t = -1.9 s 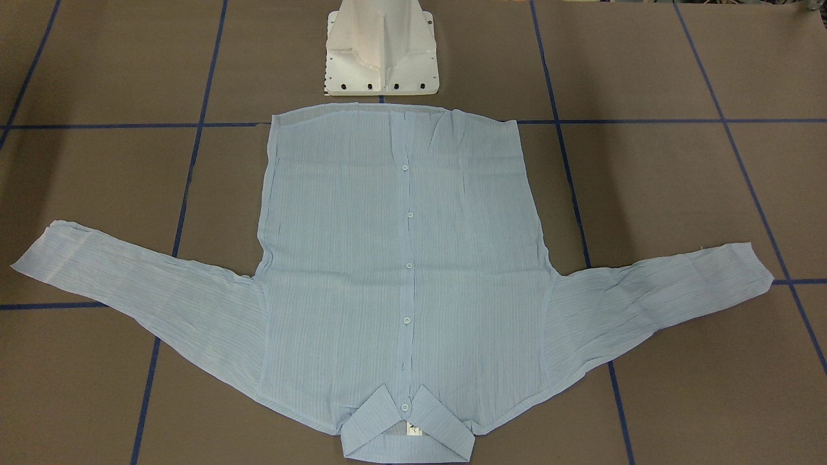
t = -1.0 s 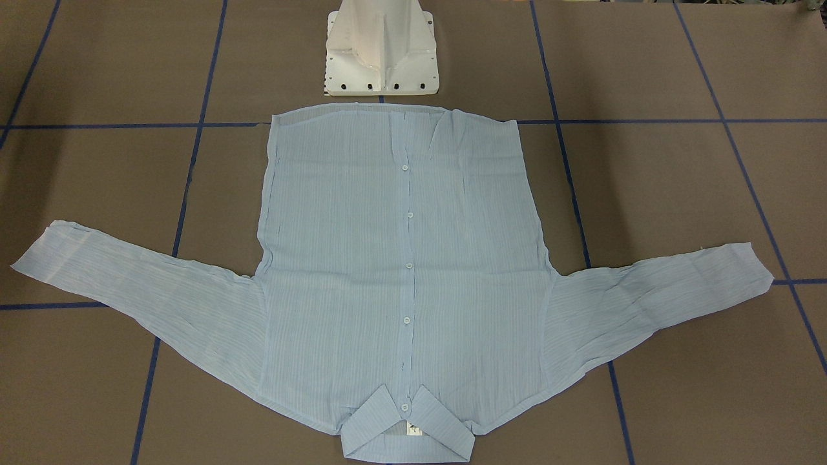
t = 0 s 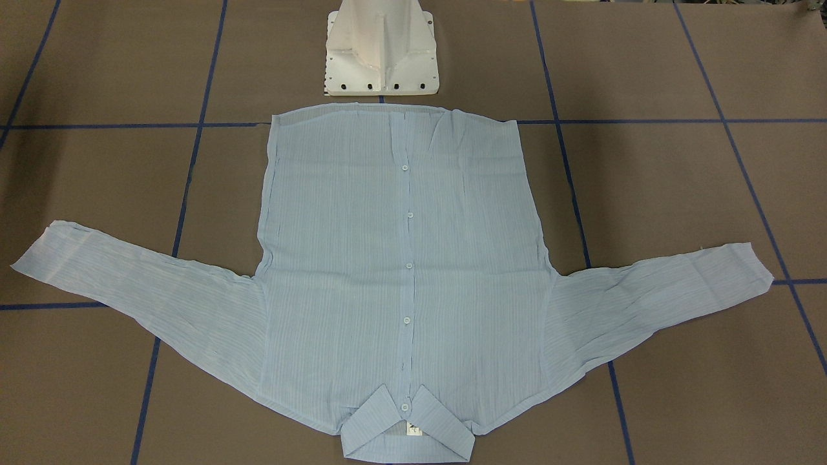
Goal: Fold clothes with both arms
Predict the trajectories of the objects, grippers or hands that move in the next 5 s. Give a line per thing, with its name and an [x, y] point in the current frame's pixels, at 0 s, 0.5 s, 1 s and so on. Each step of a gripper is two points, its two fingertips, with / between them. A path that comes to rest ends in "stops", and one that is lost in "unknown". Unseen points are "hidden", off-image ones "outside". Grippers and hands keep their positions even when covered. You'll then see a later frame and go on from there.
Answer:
robot's right gripper: outside outside [27, 232]/outside [61, 231]/[12, 238] [59, 230]/[15, 236] [60, 234]/[19, 239] [60, 235]/[24, 240] [58, 236]/[26, 240] [56, 237]/[27, 240] [54, 237]/[34, 240] [51, 238]/[40, 240]

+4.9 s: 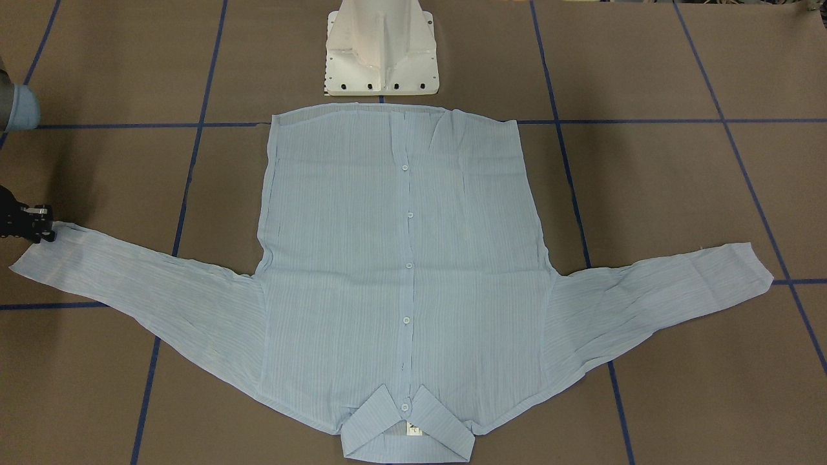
light blue button-up shirt: [399, 279] [399, 279] [399, 279] [399, 279] [398, 279] [402, 279] [410, 280] [425, 282] [431, 283] stops
robot's right gripper: [53, 238]/[38, 240] [49, 238]/[39, 239] [48, 236]/[34, 238] [47, 237]/[35, 238] [42, 237]/[42, 237] [53, 228]/[53, 228] [143, 237]/[143, 237] [313, 267]/[313, 267] [425, 292]/[425, 292] [452, 289]/[452, 289] [466, 296]/[466, 296]

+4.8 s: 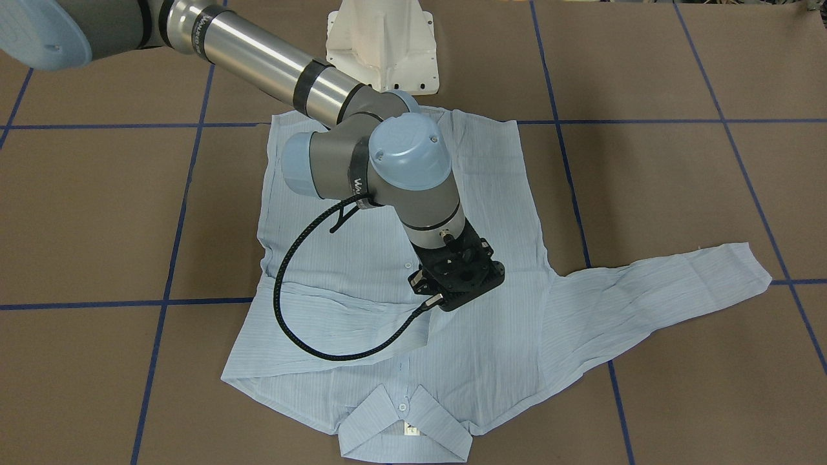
robot's right gripper: [460, 294]/[460, 294] [481, 292]/[481, 292] [513, 281]/[487, 293] [519, 273]/[469, 293] [476, 292]/[429, 304] [465, 302]/[420, 310] [468, 305]/[425, 314] [474, 305]/[432, 315] [478, 302]/[436, 314] [497, 293]/[455, 306] [537, 271]/[495, 288]

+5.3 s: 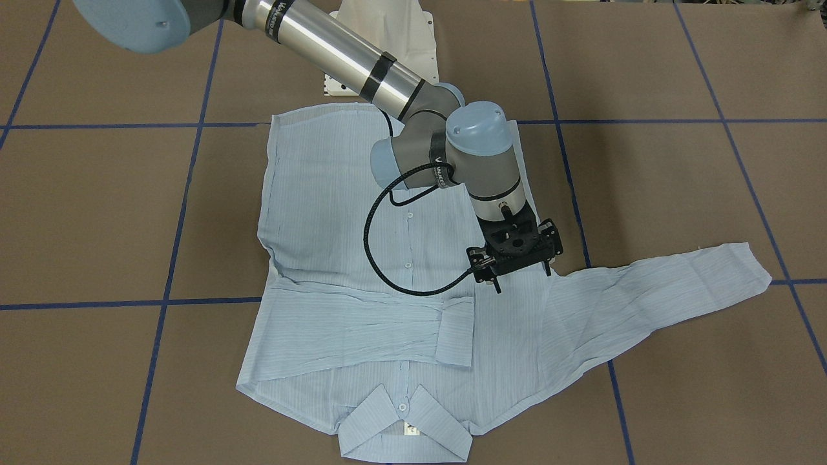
robot's right gripper: [544, 274]/[499, 290] [505, 302]/[456, 312] [477, 313]/[431, 322] [479, 308]/[435, 318] [481, 306]/[437, 317] [492, 302]/[448, 314] [515, 290]/[471, 305] [548, 268]/[504, 285] [571, 255]/[526, 272] [565, 257]/[511, 268] [468, 254]/[407, 262]

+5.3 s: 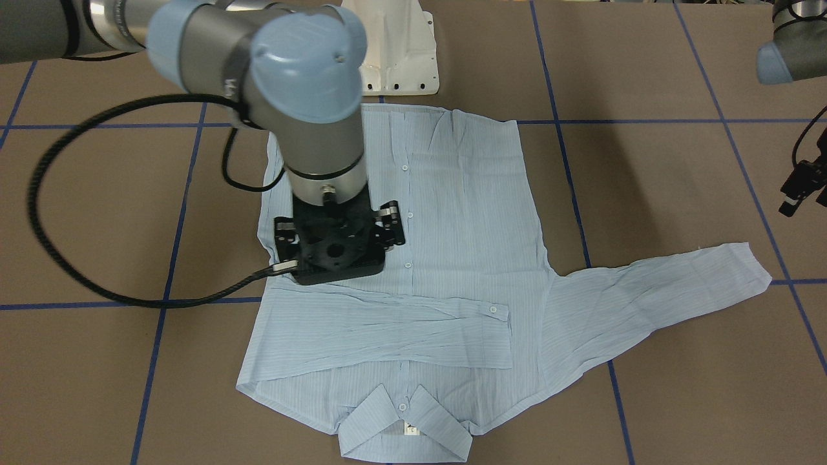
robot's left gripper: [821, 206]/[786, 214] [775, 222]/[746, 234] [772, 240]/[747, 251] [768, 247]/[746, 257] [759, 248]/[739, 256] [756, 247]/[738, 255] [755, 247]/[737, 254] [750, 246]/[734, 253] [742, 248]/[734, 251] [738, 248]/[737, 248] [746, 251]/[745, 251]
robot's right gripper: [382, 258]/[318, 268] [310, 259]/[243, 273] [310, 259]/[245, 273] stops

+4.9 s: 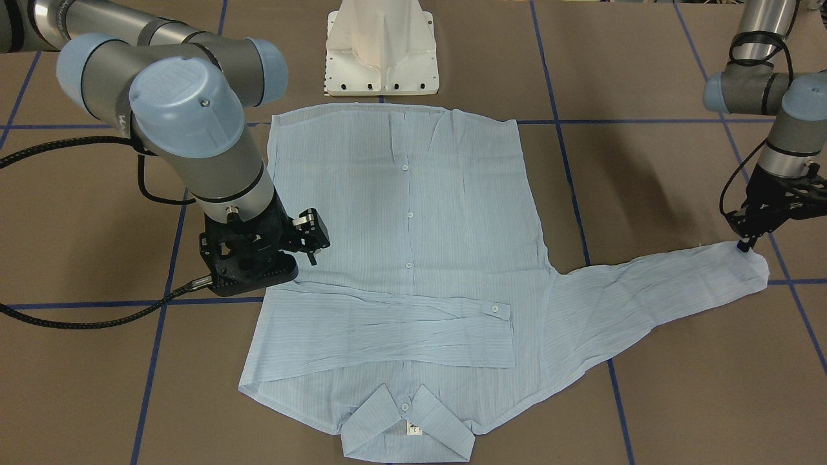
light blue button-up shirt: [435, 283] [435, 283] [435, 283] [427, 283] [417, 283] [407, 283] stops
robot's left gripper: [743, 250]/[742, 250] [752, 252]/[751, 252] [736, 258]/[735, 258] [660, 292]/[659, 292] [515, 285]/[514, 285] [430, 256]/[429, 257] [404, 238]/[402, 238] [385, 257]/[384, 257] [362, 251]/[360, 252] [367, 236]/[331, 236] [392, 226]/[347, 224]
robot's right gripper: [310, 260]/[250, 275] [308, 261]/[248, 276] [297, 264]/[237, 279] [254, 278]/[192, 290] [171, 297]/[104, 312] [142, 300]/[74, 315] [140, 299]/[72, 315] [140, 299]/[72, 314] [141, 299]/[73, 314] [143, 298]/[75, 313] [149, 276]/[86, 291]

